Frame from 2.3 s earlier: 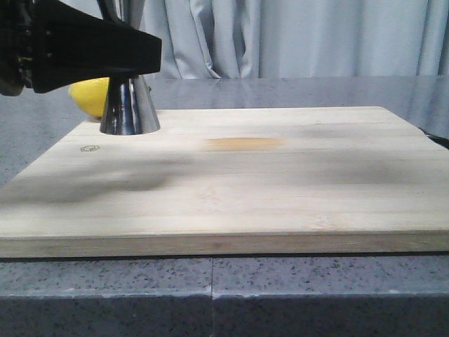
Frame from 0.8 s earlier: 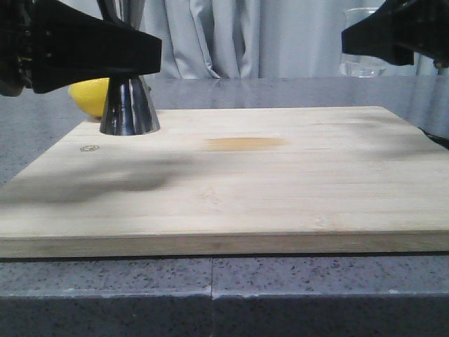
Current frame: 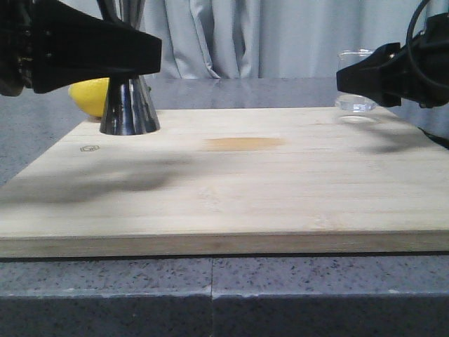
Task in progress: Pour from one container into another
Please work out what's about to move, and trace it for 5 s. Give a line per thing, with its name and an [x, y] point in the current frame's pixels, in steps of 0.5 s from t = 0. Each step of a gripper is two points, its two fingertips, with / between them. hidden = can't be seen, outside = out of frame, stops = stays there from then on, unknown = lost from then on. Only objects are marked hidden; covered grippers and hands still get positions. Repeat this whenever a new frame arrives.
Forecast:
steel double-cone jigger: [126, 48] [126, 48] [126, 48] [126, 48] [126, 48] [126, 48] [126, 48] [126, 48] [129, 48] [138, 47] [147, 62]
small clear glass beaker: [358, 81] [353, 93] [354, 93] stops
robot's left gripper: [154, 51]/[155, 50] [154, 51]/[155, 50] [154, 51]/[155, 50] [154, 51]/[155, 50] [154, 51]/[155, 50] [154, 51]/[155, 50] [154, 51]/[155, 50] [154, 51]/[155, 50] [154, 51]/[155, 51] [166, 54]/[168, 54] [173, 70]/[176, 71]
robot's right gripper: [341, 80]/[366, 75] [336, 92]/[359, 86] [335, 92]/[359, 85] [337, 95]/[361, 88] [337, 99]/[363, 91] [335, 103]/[366, 96] [347, 91]/[379, 83] [356, 76]/[390, 69] outside outside outside

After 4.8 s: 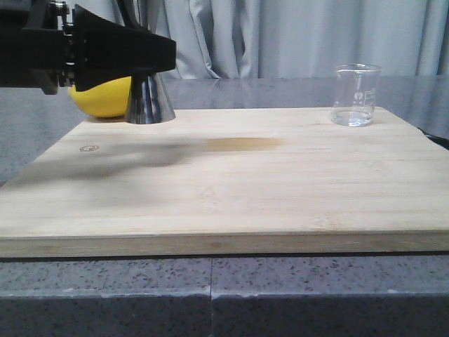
steel double-cone jigger: [145, 48] [147, 65] [147, 71] [148, 82] stops
robot's left gripper: [170, 53]/[173, 54] [174, 88]/[178, 90] [173, 82]/[176, 85] [173, 93]/[177, 95] stops

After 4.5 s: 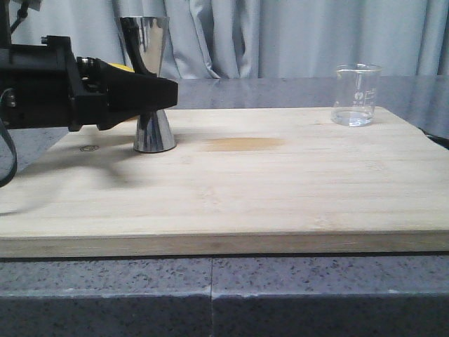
robot's left gripper: [173, 92]/[177, 94] [173, 92]/[178, 95] [171, 93]/[180, 97] [171, 95]/[182, 100] [155, 96]/[163, 101] [151, 105]/[157, 111] [125, 85]/[130, 90] [61, 21]/[70, 19] outside outside outside

